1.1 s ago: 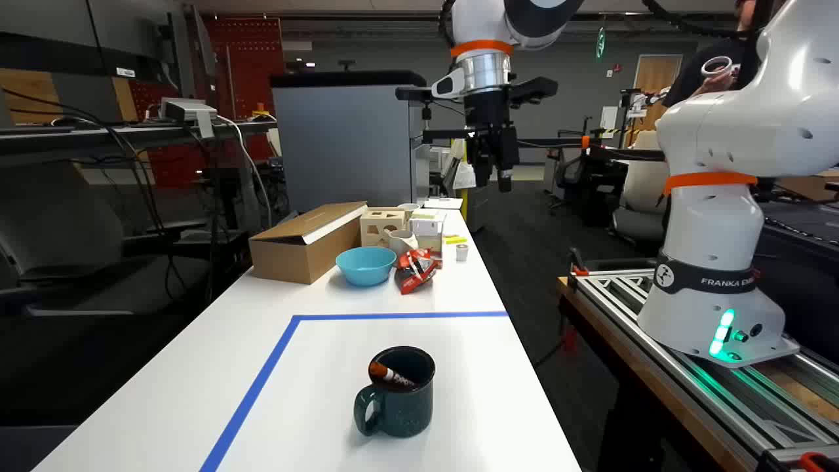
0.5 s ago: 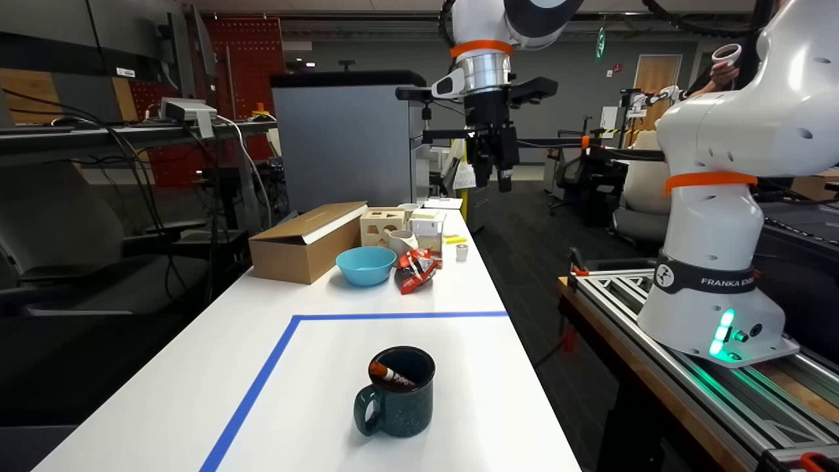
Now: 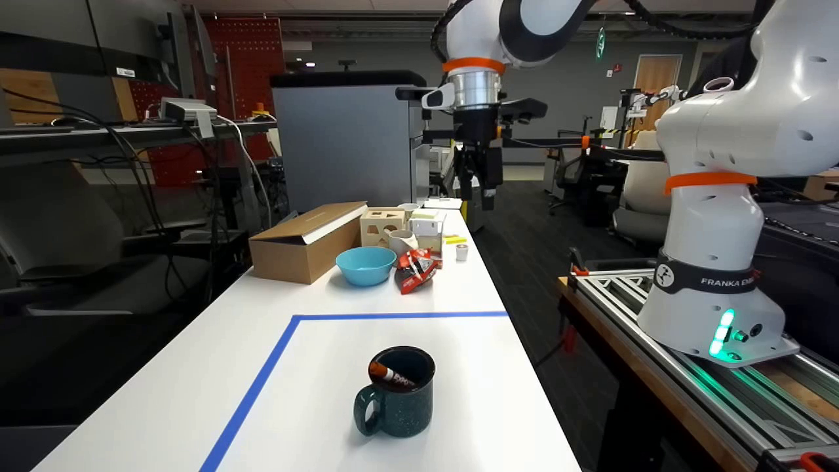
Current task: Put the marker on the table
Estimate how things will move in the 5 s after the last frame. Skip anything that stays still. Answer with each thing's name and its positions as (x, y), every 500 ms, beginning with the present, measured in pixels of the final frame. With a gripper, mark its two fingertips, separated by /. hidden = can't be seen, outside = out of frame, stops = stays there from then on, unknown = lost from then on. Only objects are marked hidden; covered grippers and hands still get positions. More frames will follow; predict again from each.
brown-capped marker: (395, 379) (395, 379) (395, 379) (395, 379) (395, 379) (395, 379) (395, 379) (395, 379) (393, 379) (392, 373) (388, 345)
gripper: (466, 202)/(486, 211) (443, 261)/(464, 275) (412, 293)/(435, 309) (399, 318)/(424, 338) (386, 334)/(414, 356) (381, 352)/(403, 371) (381, 363)/(398, 378) (383, 369)/(396, 380) (388, 379)/(394, 384) (385, 373)/(391, 379) (380, 342)/(384, 348)

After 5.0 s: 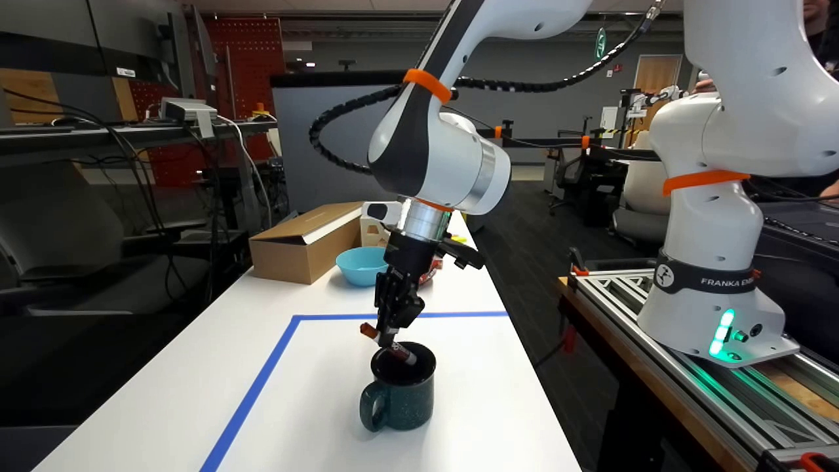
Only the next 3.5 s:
brown-capped marker: (388, 345) (367, 303) (365, 311) (365, 323) (361, 330) (357, 338) stops
gripper: (380, 342)/(384, 348) (361, 301)/(363, 306) (353, 285)/(353, 289) (361, 320)/(360, 324) (354, 325)/(351, 338) (352, 298)/(345, 323) (375, 274)/(371, 296) (391, 266)/(389, 287)

